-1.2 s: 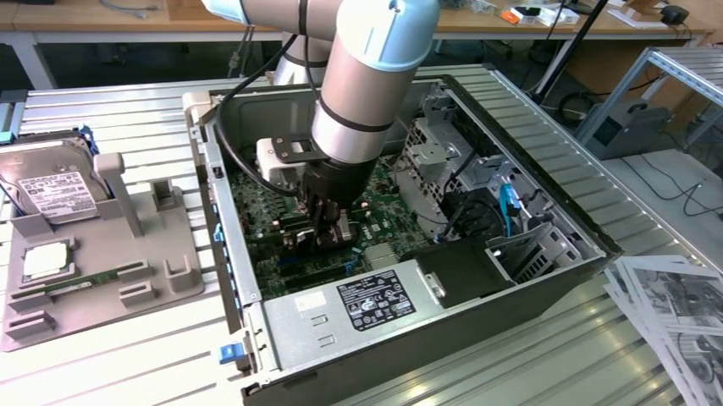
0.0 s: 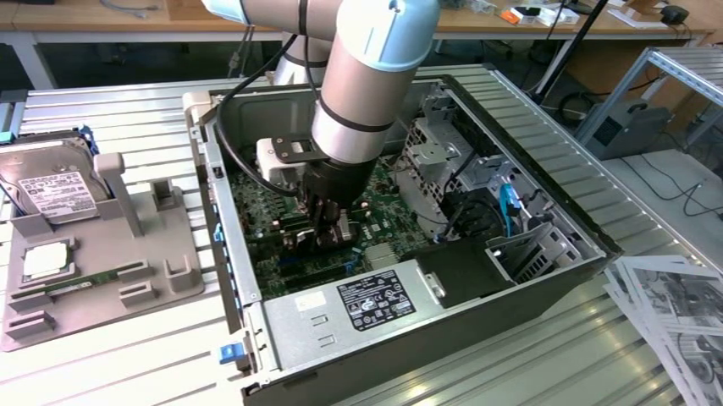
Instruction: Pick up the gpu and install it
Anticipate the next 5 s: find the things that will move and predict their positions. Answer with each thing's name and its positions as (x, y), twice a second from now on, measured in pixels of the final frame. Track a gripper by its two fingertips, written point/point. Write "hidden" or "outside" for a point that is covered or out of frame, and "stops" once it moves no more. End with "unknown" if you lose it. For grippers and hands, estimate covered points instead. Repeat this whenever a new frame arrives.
gripper: (310, 238)/(314, 248) (309, 234)/(316, 252) (309, 234)/(316, 252) (309, 231)/(316, 249) (310, 224)/(317, 243) (311, 224)/(317, 242) (311, 219)/(318, 238) (312, 215)/(319, 233) (314, 201)/(321, 220) (315, 194)/(322, 213) (315, 192)/(323, 211)

